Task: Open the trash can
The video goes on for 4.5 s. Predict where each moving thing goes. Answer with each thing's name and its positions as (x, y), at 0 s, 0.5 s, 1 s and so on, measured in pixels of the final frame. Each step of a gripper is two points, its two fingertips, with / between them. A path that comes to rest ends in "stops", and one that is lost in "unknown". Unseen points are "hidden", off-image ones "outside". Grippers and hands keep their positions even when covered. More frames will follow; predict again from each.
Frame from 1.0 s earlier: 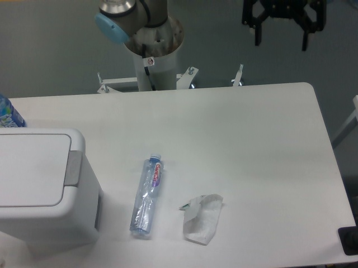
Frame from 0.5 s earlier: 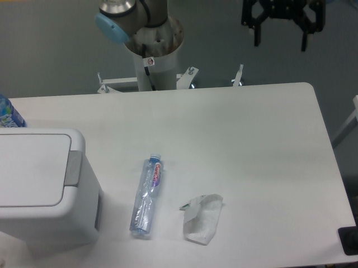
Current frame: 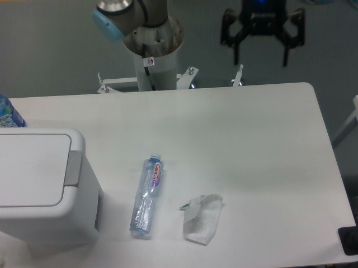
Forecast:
gripper: (282, 64)/(237, 64) (239, 98)/(195, 101) (183, 138)/(139, 141) (139, 169)/(92, 172) (119, 171)/(71, 171) (121, 172)/(75, 173) (121, 173)/(76, 174) (121, 174)/(76, 175) stops

